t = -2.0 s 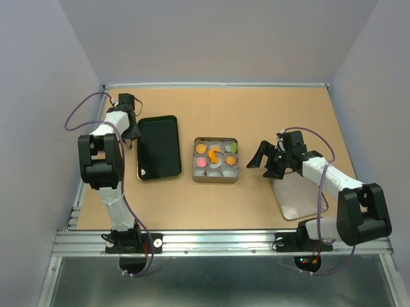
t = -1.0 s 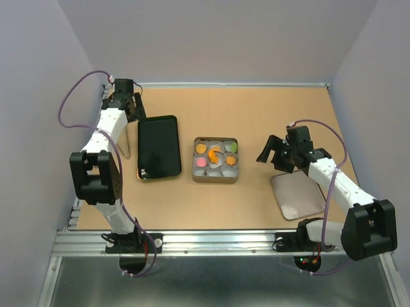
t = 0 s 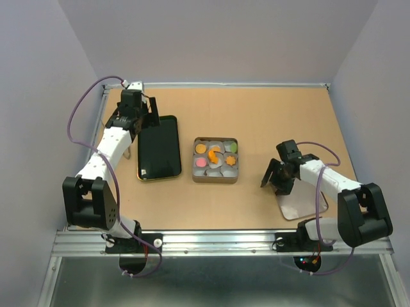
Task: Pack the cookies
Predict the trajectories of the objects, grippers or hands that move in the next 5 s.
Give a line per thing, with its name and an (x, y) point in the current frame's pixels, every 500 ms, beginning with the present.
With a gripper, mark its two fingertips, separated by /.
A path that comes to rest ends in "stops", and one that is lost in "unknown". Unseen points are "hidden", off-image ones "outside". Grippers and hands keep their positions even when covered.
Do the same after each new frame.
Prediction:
square gold tin lid: (299, 194) (290, 197) (281, 182) (273, 130) (242, 91) (223, 77) (220, 71) (215, 69) (212, 71) (209, 75) (202, 84)
robot's left gripper: (136, 122)/(156, 120) (135, 125)/(154, 122) (134, 128)/(152, 125) (138, 106)/(157, 101) (160, 92)/(172, 92) (170, 95)/(175, 98) (183, 108)/(181, 101) (200, 103)/(195, 92) (194, 98)/(188, 87) (196, 93)/(189, 82) (198, 89)/(193, 81)
robot's right gripper: (262, 186)/(275, 193) (261, 187)/(261, 187) (265, 172)/(265, 172) (262, 117)/(262, 117) (228, 76)/(228, 76) (235, 61)/(235, 61) (235, 51)/(235, 51) (231, 49)/(231, 49) (228, 52)/(228, 52) (224, 55)/(224, 55) (217, 66)/(217, 66)

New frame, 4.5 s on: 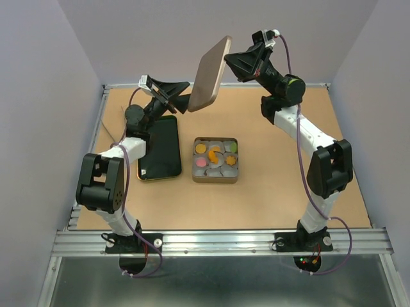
square gold tin lid: (209, 74) (203, 84) (194, 88) (194, 101) (195, 116) (198, 131) (206, 137) (213, 143) (217, 150) (217, 156) (218, 157)
robot's left gripper: (195, 94)/(188, 82) (198, 89)/(194, 81) (183, 84)/(180, 80) (176, 84)/(175, 84) (178, 96)/(177, 95) (180, 117)/(179, 116) (190, 130)/(194, 129) (185, 143)/(194, 140) (181, 143)/(190, 141) stops
robot's right gripper: (225, 55)/(225, 55) (217, 65)/(217, 65) (217, 75)/(217, 75) (216, 87)/(208, 97) (213, 112)/(209, 119) (213, 131)/(213, 133) (221, 135)/(221, 137) (232, 136)/(232, 138) (231, 145)/(231, 146) (230, 152)/(230, 156) (231, 148)/(230, 156)

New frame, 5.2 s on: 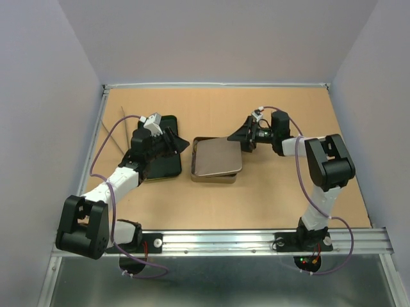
square gold tin lid: (218, 157) (217, 157) (218, 160) (219, 162) (214, 158) (211, 154) (210, 152) (208, 150) stops
square tin of cookies: (214, 160) (214, 160) (213, 160) (213, 160) (213, 159) (211, 158) (210, 156) (208, 154) stops
robot's left gripper: (180, 145)/(189, 143) (180, 146)/(189, 143) (180, 146)/(189, 144) (182, 149)/(192, 146) (185, 154)/(194, 152) (185, 147)/(195, 144) (184, 141)/(193, 138) (186, 138)/(193, 135) (182, 141)/(190, 137) (179, 141)/(189, 136) (168, 107)/(180, 103)
robot's right gripper: (228, 140)/(232, 148) (231, 143)/(240, 148) (237, 152)/(249, 158) (234, 151)/(246, 157) (230, 148)/(242, 155) (227, 143)/(239, 151) (226, 141)/(238, 148) (226, 141)/(238, 148) (224, 133)/(237, 141) (225, 129)/(239, 137) (233, 111)/(250, 116)

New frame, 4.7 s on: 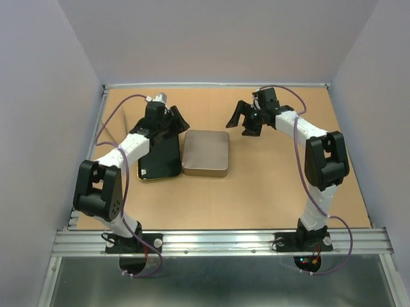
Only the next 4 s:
robot's left gripper: (178, 131)/(189, 126) (152, 108)/(167, 104) (114, 155)/(132, 142) (113, 157)/(130, 145) (122, 154)/(143, 149) (120, 150)/(141, 145) stops
robot's right gripper: (226, 127)/(241, 134) (242, 103)/(260, 107) (265, 123)/(284, 129) (269, 126)/(288, 129) (266, 126)/(285, 129) (272, 129)/(293, 133) (284, 147)/(305, 151) (280, 145)/(300, 148) (280, 145)/(300, 147)

